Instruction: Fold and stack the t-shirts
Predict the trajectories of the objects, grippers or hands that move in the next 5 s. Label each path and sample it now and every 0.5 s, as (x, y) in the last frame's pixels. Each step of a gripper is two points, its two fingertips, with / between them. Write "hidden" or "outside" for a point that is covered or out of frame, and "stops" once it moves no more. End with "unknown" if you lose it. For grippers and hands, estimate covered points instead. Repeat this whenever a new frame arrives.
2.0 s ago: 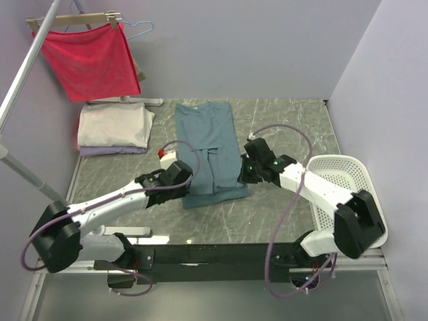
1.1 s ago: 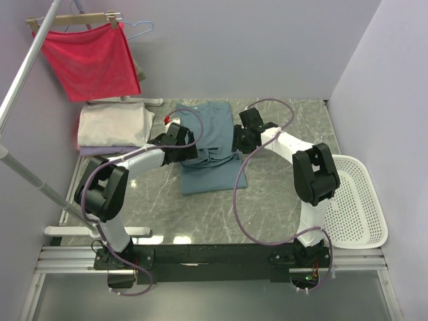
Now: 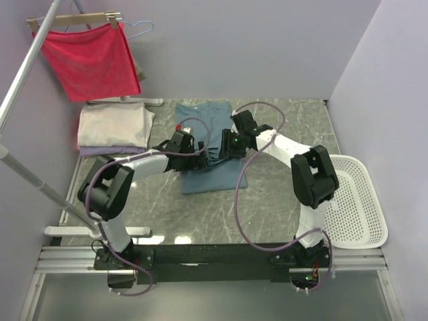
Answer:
blue t-shirt: (211, 148) (210, 145) (210, 145) (210, 145) (210, 145) (212, 145) (213, 145) (213, 145) (213, 145) (213, 145) (217, 159)
robot's left gripper: (188, 168)/(207, 165) (182, 149)/(201, 146) (170, 161)/(190, 158) (192, 148)/(210, 146) (186, 154)/(205, 153) (174, 155)/(194, 153) (167, 165)/(188, 161) (174, 184)/(193, 181) (183, 189)/(197, 187) (193, 187)/(193, 187) (189, 198)/(189, 198)
robot's right gripper: (220, 157)/(229, 158) (222, 146)/(231, 147) (239, 144)/(249, 145) (227, 145)/(236, 147) (228, 152)/(237, 153) (231, 151)/(240, 152) (238, 150)/(250, 152) (243, 175)/(254, 177) (236, 176)/(246, 180) (237, 179)/(237, 179) (242, 197)/(242, 197)

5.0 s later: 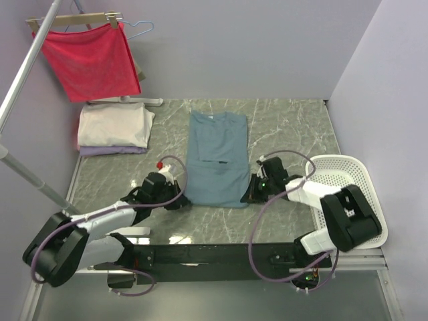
blue t-shirt: (217, 160) (218, 177) (218, 165) (219, 155) (220, 148) stops
robot's left gripper: (190, 202)/(190, 202) (189, 222)/(189, 222) (194, 191)/(194, 191) (195, 144)/(195, 144) (188, 127)/(202, 125) (184, 119)/(201, 116) (202, 133)/(215, 130) (194, 136)/(208, 132) (193, 136)/(207, 132) (192, 136)/(207, 133) (184, 126)/(201, 122)
robot's right gripper: (242, 201)/(242, 201) (245, 215)/(245, 215) (243, 184)/(243, 184) (244, 148)/(244, 148) (235, 120)/(247, 124) (245, 106)/(260, 111) (225, 116)/(236, 121) (232, 128)/(245, 134) (234, 130)/(246, 134) (234, 149)/(246, 155) (240, 131)/(255, 135)

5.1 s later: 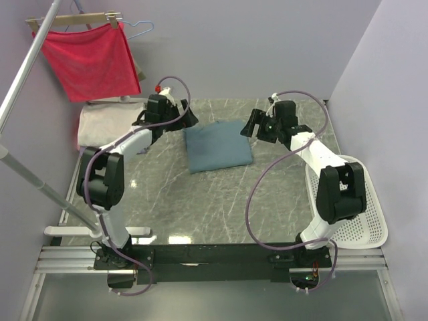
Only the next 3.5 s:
blue t-shirt: (219, 146) (219, 146) (219, 146) (194, 136) (154, 121) (125, 112) stops
robot's left gripper: (180, 125)/(198, 121) (172, 161)/(189, 156) (193, 152)/(202, 149) (207, 147)/(207, 147) (157, 102)/(158, 102) (88, 114)/(106, 110) (113, 115)/(136, 108) (169, 142)/(190, 142)
robot's right gripper: (242, 133)/(257, 137) (240, 135)/(256, 140) (234, 134)/(249, 139) (232, 136)/(247, 140) (226, 142)/(240, 147) (222, 144)/(236, 148) (232, 149)/(249, 154) (262, 147)/(282, 152)

